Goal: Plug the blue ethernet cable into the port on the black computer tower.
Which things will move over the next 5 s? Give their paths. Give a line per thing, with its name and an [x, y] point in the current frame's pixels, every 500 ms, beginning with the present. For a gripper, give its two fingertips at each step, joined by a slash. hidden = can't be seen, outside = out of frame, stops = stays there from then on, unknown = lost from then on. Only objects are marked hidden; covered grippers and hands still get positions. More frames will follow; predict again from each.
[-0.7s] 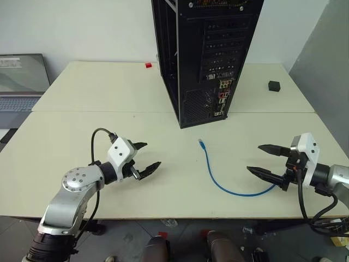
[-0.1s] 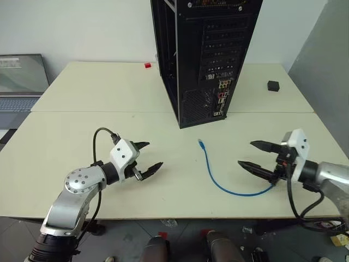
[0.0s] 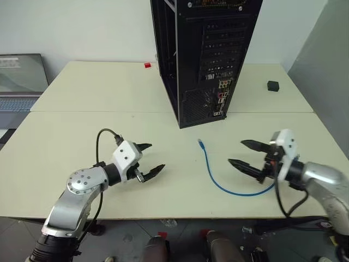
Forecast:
left gripper: [152, 145]/[165, 165] [157, 144]/[169, 165] [161, 143]/[173, 164] [166, 144]/[177, 165] [176, 153]/[180, 173] [179, 160]/[181, 175] [179, 166]/[181, 173] [183, 163]/[183, 170] [185, 158]/[182, 166] [183, 154]/[179, 163] [182, 154]/[178, 163]
right gripper: [240, 142]/[228, 159] [228, 144]/[219, 156] [215, 145]/[210, 153] [202, 147]/[200, 150] [193, 159]/[192, 163] [189, 165]/[188, 171] [187, 166]/[187, 175] [195, 155]/[192, 173] [194, 152]/[188, 170] [188, 157]/[183, 168] [186, 159]/[183, 165]

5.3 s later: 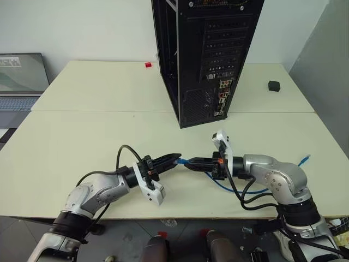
blue ethernet cable: [247, 193] [251, 188] [259, 176] [260, 169] [261, 167] [261, 166] [260, 166] [260, 165] [260, 165] [257, 164] [253, 162]
left gripper: [182, 154]/[178, 163] [183, 147]/[188, 159] [185, 126]/[199, 141] [190, 116]/[210, 130] [190, 114]/[211, 128] [190, 113]/[211, 127] [190, 113]/[211, 126] [189, 113]/[210, 126] [189, 113]/[210, 126] [188, 111]/[209, 124] [188, 111]/[209, 123]
right gripper: [186, 160]/[184, 165] [199, 147]/[197, 150] [219, 120]/[216, 123] [226, 106]/[223, 109] [228, 102]/[224, 105] [228, 98]/[225, 101] [228, 98]/[224, 101] [227, 98]/[224, 100] [226, 98]/[223, 100] [225, 97]/[222, 99] [221, 96]/[218, 99]

